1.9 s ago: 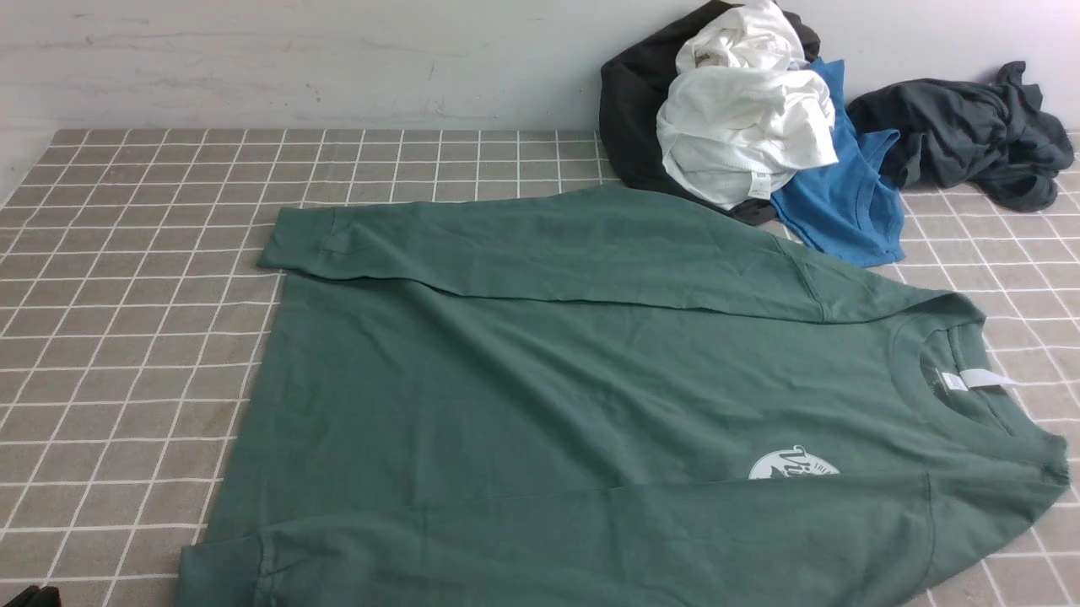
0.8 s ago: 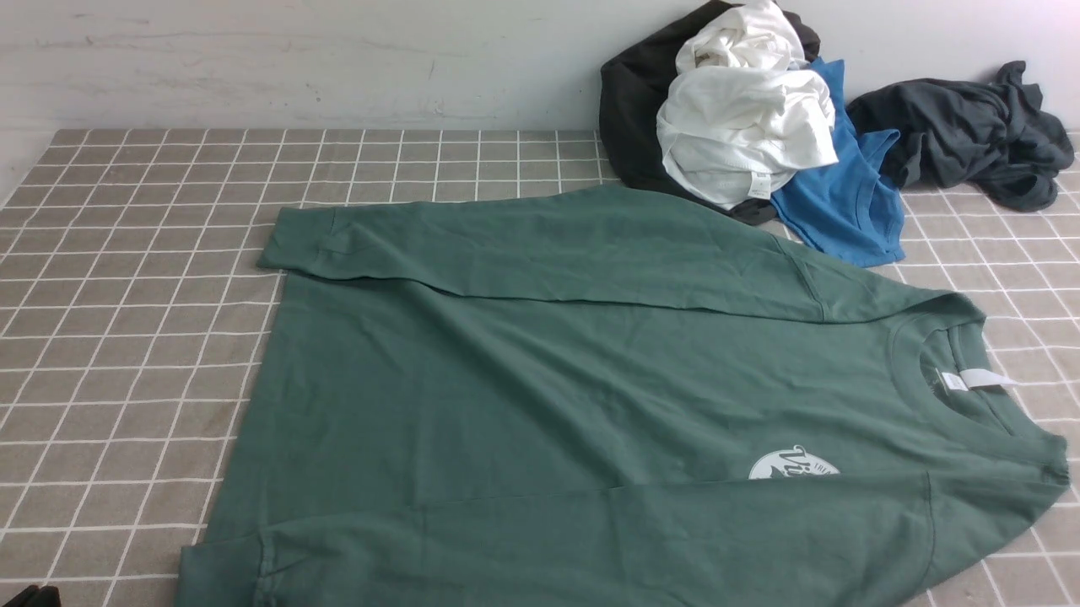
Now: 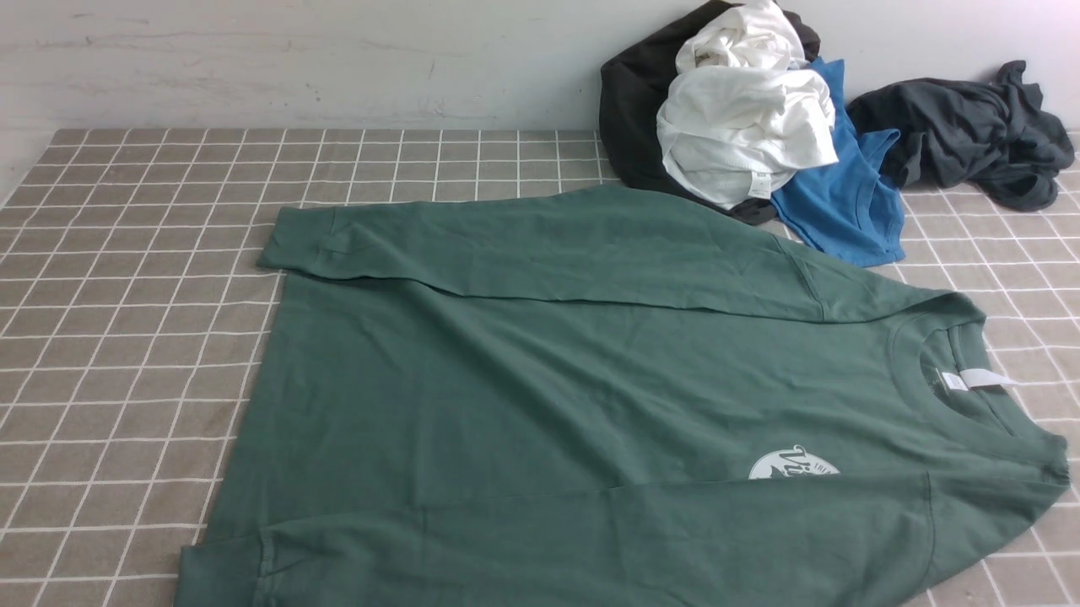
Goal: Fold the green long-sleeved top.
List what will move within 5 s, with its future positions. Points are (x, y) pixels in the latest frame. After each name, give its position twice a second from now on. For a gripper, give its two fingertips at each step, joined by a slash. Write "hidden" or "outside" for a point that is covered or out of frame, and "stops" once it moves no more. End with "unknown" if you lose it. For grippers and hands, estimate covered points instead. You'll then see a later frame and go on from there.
robot's left gripper: outside outside (144, 577)/(184, 579) (189, 550)/(223, 549) (238, 426)/(238, 427) (271, 270)/(272, 270) (240, 233)/(285, 231) (271, 249)/(285, 248) (247, 205)/(256, 206) (264, 260)/(284, 261) (253, 181)/(254, 181)
robot's right gripper: outside outside (945, 493)/(945, 492) (893, 493)/(893, 493) (894, 493)/(894, 492) (896, 491)/(897, 491) stops

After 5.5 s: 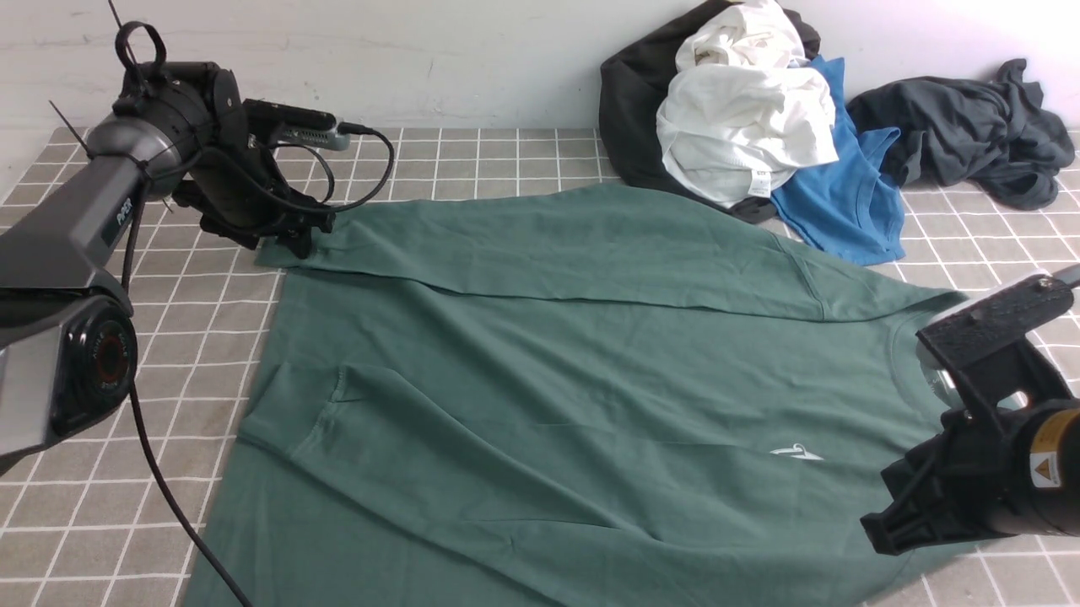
robot's left gripper: (265, 240)/(308, 249) (288, 247)/(288, 247) (272, 225)/(272, 225) (241, 323)/(243, 323) (230, 287)/(232, 288) (232, 288)/(234, 288) (230, 315)/(232, 315) (203, 376)/(249, 386) (242, 602)/outside outside outside
robot's right gripper: (901, 481)/(901, 481) (904, 479)/(904, 479) (916, 496)/(916, 496) (904, 472)/(905, 471) (860, 356)/(882, 350) (784, 327)/(823, 319) (870, 299)/(870, 299) (850, 299)/(870, 294) (801, 125)/(821, 117) (755, 179)/(773, 169) (802, 123)/(810, 115)

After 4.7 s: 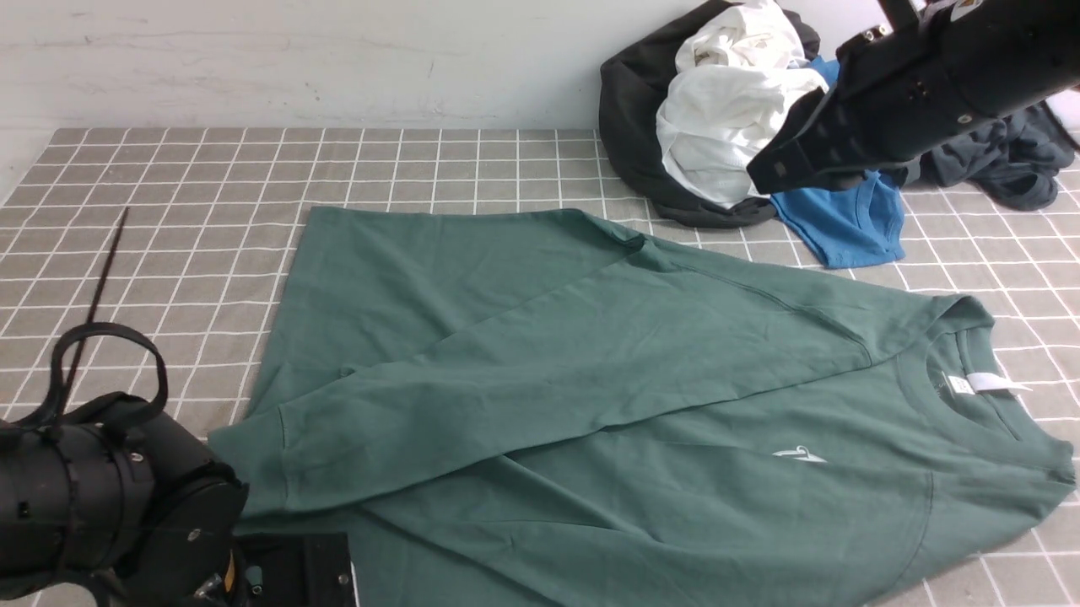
robot's left gripper: outside (188, 585)/(188, 585) outside outside outside outside (185, 599)/(186, 601) (185, 597)/(186, 600) (190, 603)/(192, 605) stops
robot's right gripper: (756, 178)/(773, 168) (858, 244)/(858, 244) (822, 442)/(822, 442) (775, 426)/(775, 426) (785, 425)/(785, 425) (813, 469)/(813, 469) (926, 568)/(920, 510) (908, 550)/(906, 515) (960, 592)/(958, 534) (917, 554)/(915, 528) (930, 547)/(931, 529)

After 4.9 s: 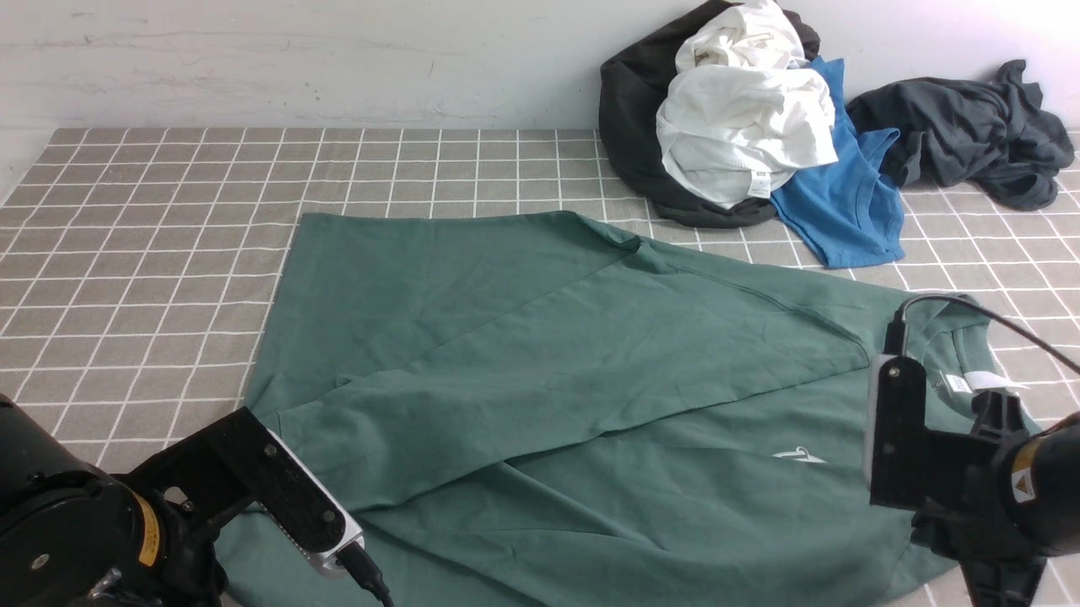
green long-sleeved top: (599, 423) (599, 423) (601, 400) (596, 360) (586, 318) (581, 294) (581, 297) (582, 300) (582, 300) (677, 299) (626, 293)
robot's left gripper: (193, 601)/(195, 604) (195, 602)/(196, 605) (191, 567)/(193, 569) (195, 234)/(198, 235) (272, 170)/(274, 171) (226, 175)/(275, 185) (293, 225)/(323, 231) (216, 262)/(244, 268) (148, 373)/(180, 382) (139, 371)/(171, 380) (152, 371)/(185, 379)
robot's right gripper: (930, 535)/(930, 529) (920, 602)/(910, 541) (893, 553)/(893, 550) (833, 297)/(834, 295) (768, 250)/(769, 249) (791, 207)/(816, 193) (891, 349)/(893, 348) (992, 245)/(996, 245) (918, 375)/(975, 384) (1055, 280)/(1058, 279) (705, 128)/(708, 127)

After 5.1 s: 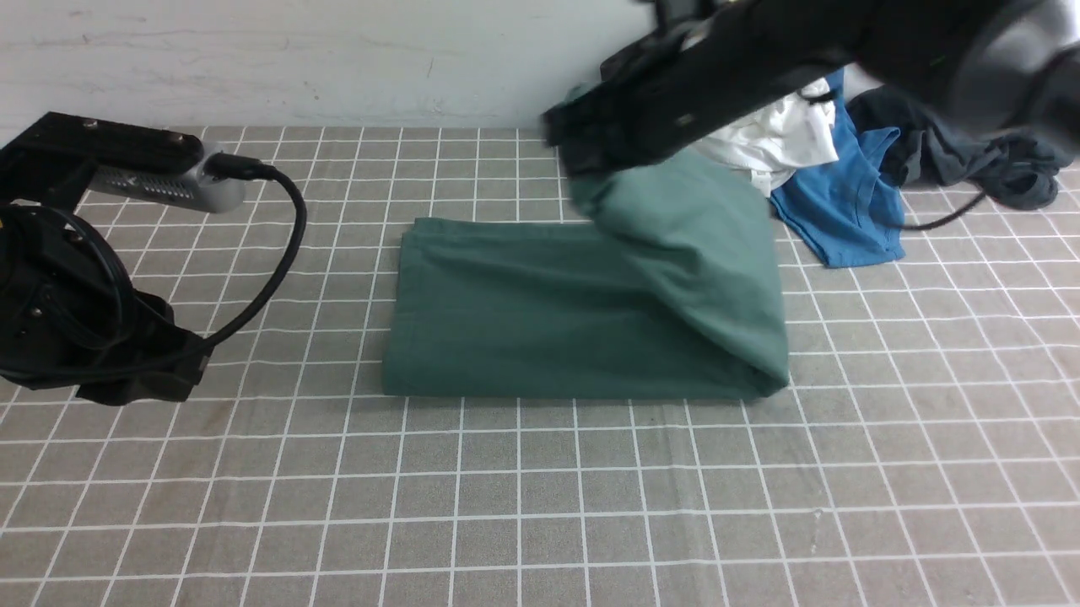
green long-sleeved top: (606, 292) (559, 312) stops
robot's left gripper: (153, 375)/(186, 383) (161, 388)/(193, 396) (211, 309)/(241, 323) (60, 279)/(82, 293) outside outside outside outside outside outside (48, 553)/(48, 553)
robot's right gripper: (556, 164)/(558, 164) (389, 227)/(426, 215) (400, 342)/(405, 340) (524, 29)/(524, 29) (871, 328)/(871, 328) (940, 463)/(940, 463) (1040, 475)/(1040, 475) outside stops

